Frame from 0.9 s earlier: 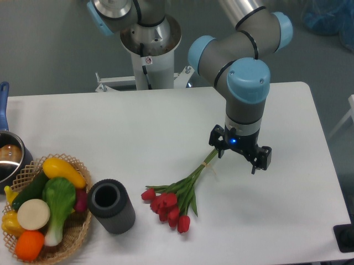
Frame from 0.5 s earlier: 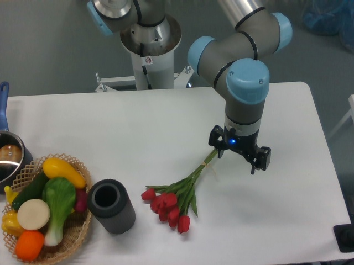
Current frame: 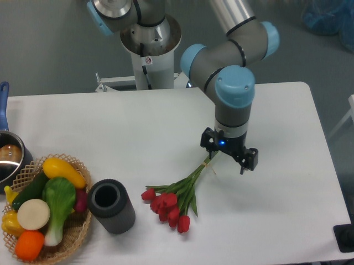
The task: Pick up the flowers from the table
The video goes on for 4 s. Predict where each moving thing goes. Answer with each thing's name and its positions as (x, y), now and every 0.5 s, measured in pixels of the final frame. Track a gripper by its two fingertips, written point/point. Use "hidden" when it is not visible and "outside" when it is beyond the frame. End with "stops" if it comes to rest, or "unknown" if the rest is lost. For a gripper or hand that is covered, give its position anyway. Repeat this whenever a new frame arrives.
bouquet of red tulips: (182, 189) (182, 189) (182, 189) (182, 189) (182, 189) (182, 189) (183, 188) (191, 186) (199, 185)
robot gripper: (211, 158)/(242, 174) (198, 163)/(227, 180) (185, 172)/(212, 189) (169, 192)/(194, 209) (166, 191)/(189, 206) (170, 193)/(183, 201) (174, 191)/(182, 197) (184, 189)/(191, 193) (193, 188)/(201, 191)

